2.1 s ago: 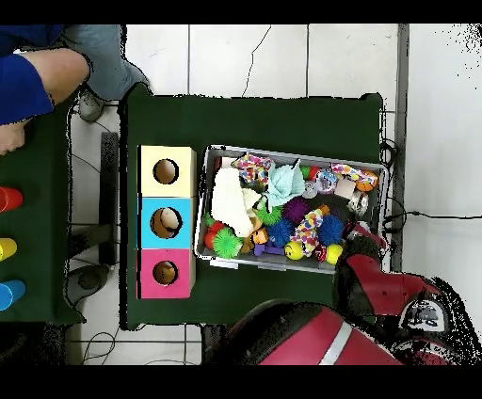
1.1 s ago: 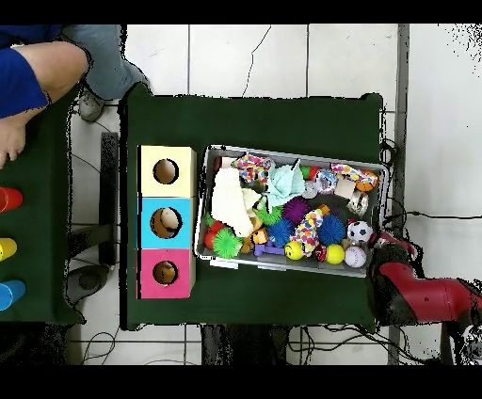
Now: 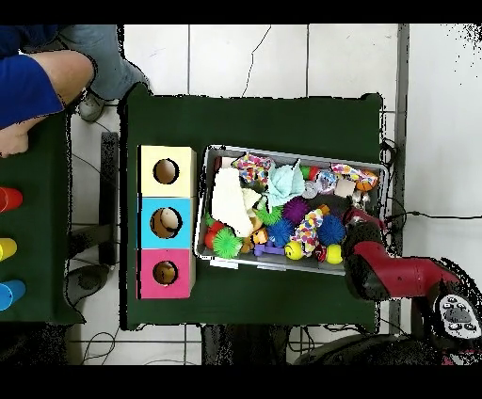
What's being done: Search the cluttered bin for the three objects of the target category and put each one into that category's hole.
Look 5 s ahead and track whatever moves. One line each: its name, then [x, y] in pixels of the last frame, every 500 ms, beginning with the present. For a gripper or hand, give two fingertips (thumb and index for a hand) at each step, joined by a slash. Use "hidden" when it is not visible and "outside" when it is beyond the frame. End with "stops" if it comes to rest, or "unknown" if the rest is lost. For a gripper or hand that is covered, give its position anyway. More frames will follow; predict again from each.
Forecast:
polka-dot cloth: [352, 173] [353, 172] [353, 169] [351, 167] [347, 165] [347, 165] [343, 165] [333, 167] [326, 169] [324, 173] [331, 181]
human hand: [0, 149]/[5, 157] [0, 150]/[4, 157] [0, 150]/[3, 158] outside outside outside outside outside outside outside [0, 122]/[2, 140]
gripper: [358, 195]/[370, 201] [368, 179]/[380, 185] [369, 175]/[381, 180] [372, 163]/[385, 169] [374, 159]/[387, 164] [372, 159]/[384, 165] [362, 161]/[373, 167] [348, 170]/[358, 175] [340, 172]/[351, 176] [337, 176]/[348, 180] [336, 193]/[346, 201]

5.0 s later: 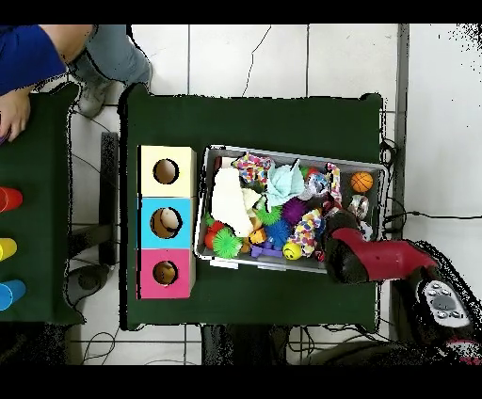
cream cloth: [233, 202] [233, 202] [233, 202] [233, 202] [233, 202] [233, 202] [233, 202] [233, 201] [233, 198] [234, 193] [236, 191]
polka-dot cloth: [331, 181] [352, 180] [355, 188] stops
human hand: [0, 122]/[2, 140] [1, 87]/[13, 104] [1, 86]/[13, 104] [4, 77]/[16, 98] [16, 50]/[28, 73] outside outside outside outside outside outside
gripper: [336, 193]/[346, 201] [334, 194]/[348, 201] [393, 199]/[406, 209] [393, 208]/[399, 220] [347, 213]/[356, 224] [310, 201]/[322, 211] [283, 190]/[296, 199] [267, 193]/[279, 201] [249, 196]/[259, 204] [251, 188]/[260, 195] [254, 185]/[263, 191]

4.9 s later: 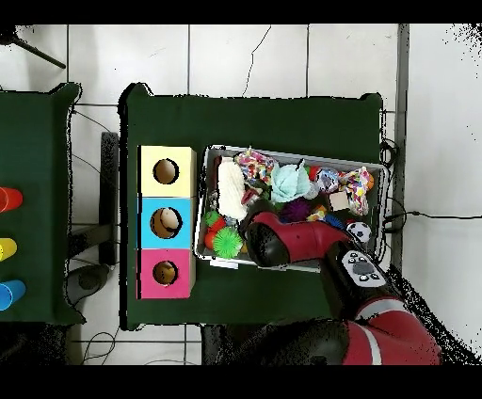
cream cloth: [235, 190] [242, 195] [251, 200] [276, 204] [313, 216] [327, 213] stops
mint cloth: [289, 182] [291, 182] [295, 182] [303, 180] [298, 181] stops
polka-dot cloth: [310, 230] [313, 231] [314, 232] [316, 234] [316, 238] stops
gripper: [253, 185]/[263, 192] [262, 188]/[262, 188] [273, 194]/[273, 194] [315, 200]/[315, 200] [358, 217]/[358, 217] [377, 231]/[377, 231] [375, 232]/[375, 232] [372, 229]/[372, 229] [370, 226]/[370, 226] [369, 223]/[369, 223] [369, 220]/[369, 220]

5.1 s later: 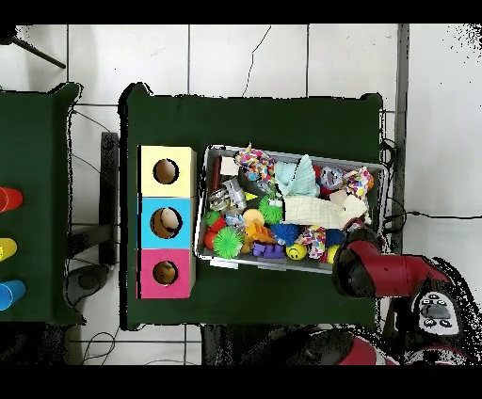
gripper: [369, 219]/[369, 219] [369, 218]/[369, 218] [368, 218]/[368, 218] [360, 210]/[360, 210] [344, 205]/[344, 205] [344, 208]/[344, 208] [352, 209]/[360, 216] [353, 203]/[363, 213] [346, 203]/[357, 214] [332, 200]/[343, 210] [307, 186]/[317, 196]

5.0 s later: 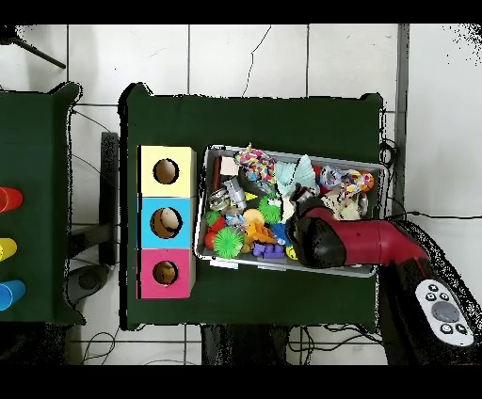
cream cloth: [322, 210] [322, 210] [321, 210] [320, 209] [320, 208] [321, 207] [327, 207] [336, 211] [343, 217] [346, 226] [346, 233]
mint cloth: [296, 179] [294, 178] [286, 175] [277, 177] [272, 187] [279, 182] [287, 183] [309, 190] [334, 196] [349, 204] [354, 209]
polka-dot cloth: [256, 163] [255, 162] [248, 158] [237, 162] [228, 177] [231, 182] stops
brown toy football: hidden hidden hidden hidden [291, 174] [294, 174] [299, 175] [306, 179] [311, 183] stops
gripper: [309, 187]/[319, 197] [287, 180]/[296, 190] [267, 178]/[275, 187] [254, 178]/[263, 187] [248, 180]/[259, 186] [261, 177]/[261, 177] [274, 176]/[274, 176] [303, 184]/[303, 184] [330, 192]/[330, 192] [346, 205]/[355, 215] [342, 206]/[351, 216]

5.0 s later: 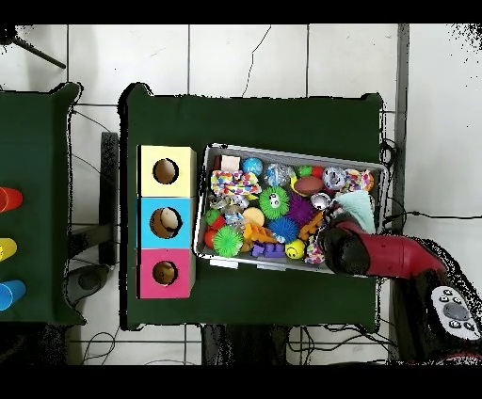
cream cloth: [346, 233] [342, 239] stops
mint cloth: [354, 209] [349, 207] [346, 207] stops
green spiky ball: [227, 242] [227, 242] [227, 242] [227, 242] [227, 242] [227, 242] [228, 241] [231, 240] [236, 238] [239, 235] [244, 233]
gripper: [341, 206]/[350, 217] [332, 203]/[343, 213] [333, 194]/[345, 206] [328, 204]/[335, 217] [289, 220]/[297, 232] [241, 228]/[252, 238] [232, 235]/[242, 245] [223, 239]/[231, 249] [226, 235]/[234, 245] [236, 241]/[236, 241] [255, 237]/[255, 237]

